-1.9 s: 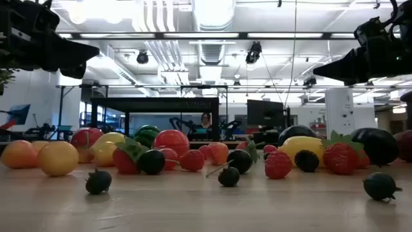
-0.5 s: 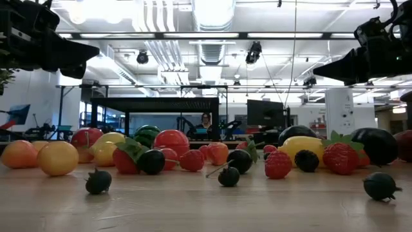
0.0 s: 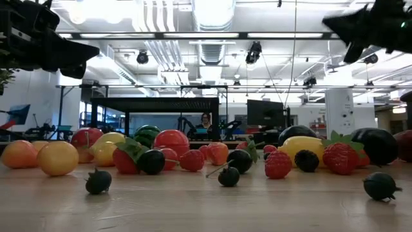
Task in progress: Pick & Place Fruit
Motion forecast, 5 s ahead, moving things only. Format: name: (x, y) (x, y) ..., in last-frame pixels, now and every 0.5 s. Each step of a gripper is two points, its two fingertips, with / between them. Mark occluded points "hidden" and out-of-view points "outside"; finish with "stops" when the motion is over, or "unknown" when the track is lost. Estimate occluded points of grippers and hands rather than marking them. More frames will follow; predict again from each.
robot's left gripper: (90, 46)/(90, 45) (90, 46)/(90, 45) (91, 43)/(90, 43) (95, 19)/(94, 18) outside outside outside outside outside outside outside
robot's right gripper: (324, 17)/(324, 17) outside outside (269, 13)/(269, 13) (277, 12)/(277, 12) (297, 20)/(297, 20) (343, 24)/(338, 31) (371, 12)/(358, 31) (394, 2)/(376, 26) outside outside

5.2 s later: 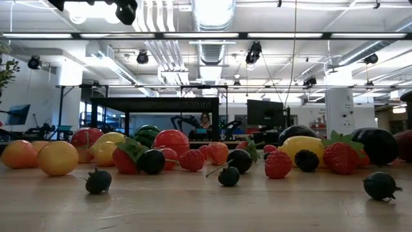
red bowl with black rim: hidden hidden hidden hidden (363, 18) (292, 15) (241, 35) (203, 61) (195, 74) (192, 78) (189, 80)
robot's right gripper: outside outside outside outside (372, 18)/(372, 20) (293, 29)/(294, 30) (240, 47)/(241, 48) (217, 66)/(217, 67) (216, 77)/(217, 78) (215, 76)/(216, 78) (208, 78)/(212, 83)

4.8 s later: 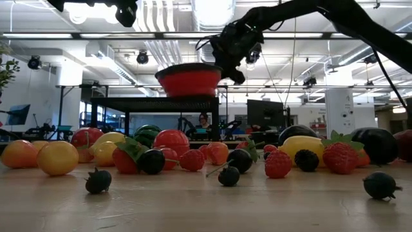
robot's left gripper: outside outside outside outside outside (133, 17)/(127, 6) (140, 31)/(134, 21) (141, 51)/(135, 42) (146, 67)/(143, 60) (152, 89)/(151, 83) (155, 112)/(156, 110)
robot's right gripper: (210, 78)/(212, 82) (209, 66)/(214, 75) (226, 45)/(228, 55) (246, 10)/(245, 20) (272, 1)/(269, 8) (283, 6)/(281, 9) (288, 37)/(287, 39) (291, 46)/(290, 47) (293, 43)/(292, 43) (292, 44)/(292, 45) (292, 45)/(291, 47)

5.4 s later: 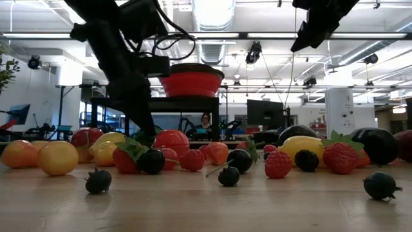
small green watermelon: (148, 140) (148, 140) (145, 140) (139, 140) (137, 139) (139, 139) (141, 139) (141, 138) (140, 132) (146, 104) hidden
yellow pear: (109, 147) (109, 147) (109, 147) (109, 147) (104, 147) stops
orange cherry with stem: (84, 154) (84, 154) (84, 154) (84, 154) (82, 154) (78, 154) (75, 154) hidden hidden hidden hidden
robot's left gripper: (158, 125)/(160, 126) (161, 129)/(163, 131) (158, 131)/(158, 131) (153, 135)/(151, 137) (140, 141)/(135, 145) (138, 142)/(133, 145) (155, 136)/(152, 136) (160, 140)/(158, 141) (152, 147)/(149, 150) (158, 117)/(154, 115) (198, 37)/(197, 26)

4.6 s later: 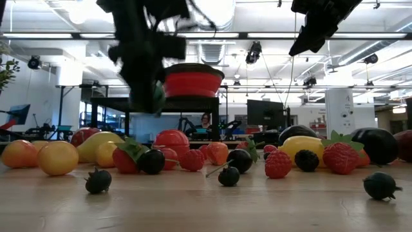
robot's left gripper: (165, 102)/(161, 97) (203, 28)/(203, 19) (197, 36)/(205, 31) (184, 60)/(193, 58) (182, 71)/(191, 69) (183, 65)/(193, 63) (181, 44)/(189, 40) (181, 17)/(184, 4) (177, 3)/outside (187, 40)/(180, 20) (181, 76)/(175, 65)

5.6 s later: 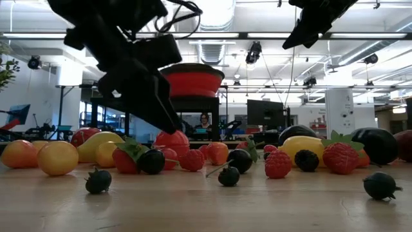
red toy tomato: (171, 146) (171, 146) (171, 146) (175, 137) (185, 117) (194, 97) (221, 27) (203, 37) hidden hidden hidden
yellow pear: (101, 147) (101, 147) (80, 147) (48, 146) hidden hidden hidden hidden hidden hidden hidden
small yellow apricot: (108, 155) (108, 155) (102, 155) (93, 155) (91, 156) stops
yellow-orange fruit: (41, 152) (41, 152) (37, 152) (26, 152) (14, 152) (1, 152) hidden hidden hidden hidden hidden
robot's left gripper: (187, 117)/(182, 117) (187, 137)/(182, 142) (184, 144)/(178, 150) (189, 140)/(185, 144) (189, 139)/(186, 142) (210, 88)/(208, 80) (230, 11)/(231, 0) (200, 32)/(206, 30) (180, 67)/(186, 66) (182, 69)/(189, 70) (186, 55)/(193, 54)

